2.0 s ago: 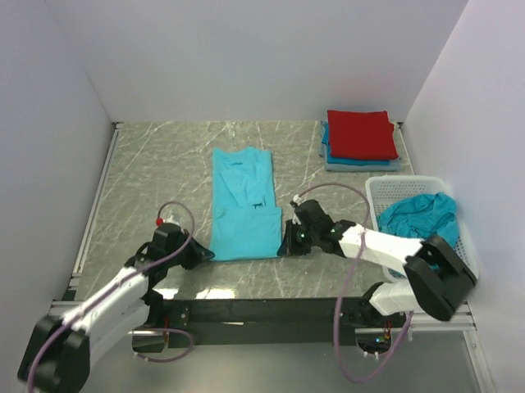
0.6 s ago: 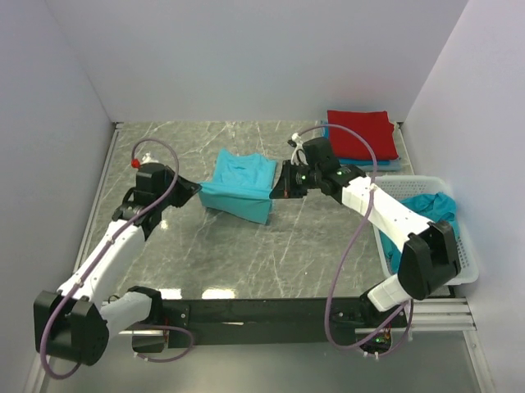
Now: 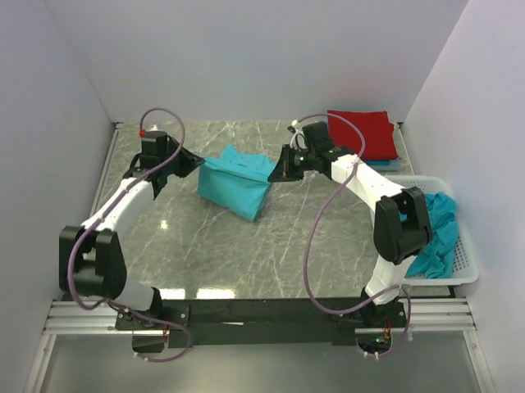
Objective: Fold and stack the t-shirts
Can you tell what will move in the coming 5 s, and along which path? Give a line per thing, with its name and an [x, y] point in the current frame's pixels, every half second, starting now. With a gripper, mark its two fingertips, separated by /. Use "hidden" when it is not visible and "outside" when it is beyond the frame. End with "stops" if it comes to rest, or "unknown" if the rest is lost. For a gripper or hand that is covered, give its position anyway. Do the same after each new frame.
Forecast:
turquoise t-shirt: [235, 181] [238, 177] [239, 175] [237, 175] [235, 177] [231, 193] [230, 197] [227, 197] [230, 196] [238, 191] [277, 167]
robot's left gripper: [202, 160]/[202, 160] [213, 145]/[213, 145] [212, 143]/[227, 128] [215, 156]/[230, 142] [217, 176]/[230, 162] [208, 207]/[222, 192] [193, 198]/[209, 182] [162, 184]/[180, 165] [159, 192]/[177, 173] [154, 199]/[171, 179] [139, 210]/[156, 188]
robot's right gripper: [269, 180]/[269, 180] [271, 170]/[271, 170] [270, 152]/[284, 159] [245, 179]/[259, 183] [235, 200]/[248, 205] [246, 207]/[261, 209] [249, 188]/[266, 187] [246, 188]/[262, 186] [244, 194]/[248, 193] [255, 185]/[257, 185] [293, 158]/[295, 157]

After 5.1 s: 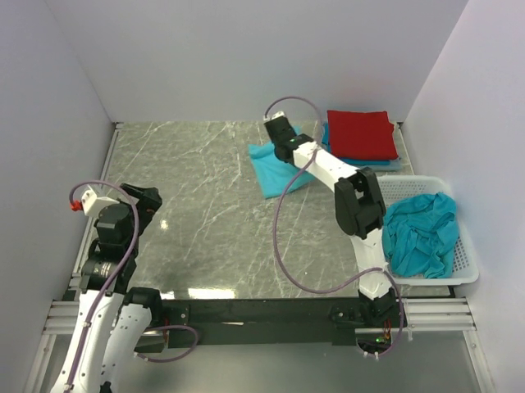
turquoise t-shirt: [283, 164] [325, 139] [334, 125] [336, 120] [338, 117] [341, 113] [347, 116] [353, 123] [356, 125] stops
robot's left gripper: [137, 211]/[154, 189] [125, 218]/[141, 193] [120, 221]/[136, 194] stops
robot's right gripper: [299, 154]/[301, 153] [333, 127]/[335, 126] [339, 111]/[341, 110] [341, 107]/[343, 106] [344, 99]/[346, 98] [350, 97]/[352, 96] [359, 97]/[361, 97] [367, 110]/[369, 109] [374, 118]/[376, 118] [375, 122]/[377, 121] [371, 124]/[389, 123]

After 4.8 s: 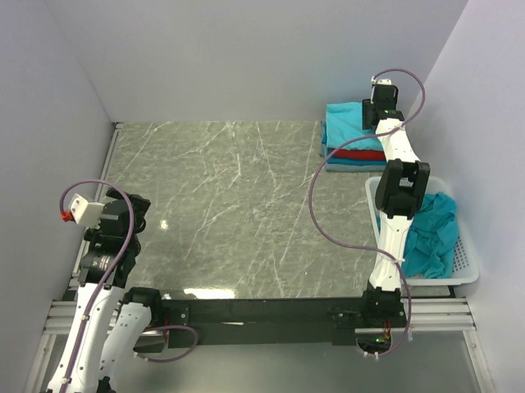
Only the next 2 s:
robot's left gripper: [122, 223]/[137, 196] [123, 223]/[138, 196] [127, 220]/[142, 194] [137, 205]/[153, 181] [145, 209]/[161, 188]
robot's right gripper: [370, 125]/[386, 124] [379, 121]/[399, 121] [377, 109]/[401, 113] [335, 140]/[360, 146] [325, 204]/[346, 208]

